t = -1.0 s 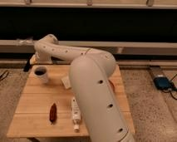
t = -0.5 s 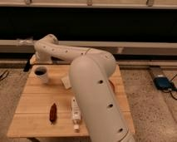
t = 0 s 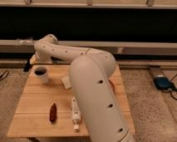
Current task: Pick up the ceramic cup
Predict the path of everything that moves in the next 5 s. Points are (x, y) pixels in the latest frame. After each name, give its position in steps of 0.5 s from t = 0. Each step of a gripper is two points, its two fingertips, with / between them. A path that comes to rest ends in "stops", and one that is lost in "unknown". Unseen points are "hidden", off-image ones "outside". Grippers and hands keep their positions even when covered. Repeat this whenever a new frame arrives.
white ceramic cup: (42, 75) (42, 75) (42, 75) (42, 75) (42, 75) (42, 75) (42, 75) (43, 74) (45, 73) (43, 66) (42, 63)
robot's right gripper: (31, 64)/(50, 62) (31, 64)/(50, 62) (31, 64)/(50, 62) (36, 64)/(53, 63) (39, 67)/(57, 66) (41, 68)/(58, 68) (42, 70)/(58, 69) (45, 70)/(56, 70) (50, 70)/(51, 70) (49, 64)/(50, 64) (47, 62)/(49, 62)

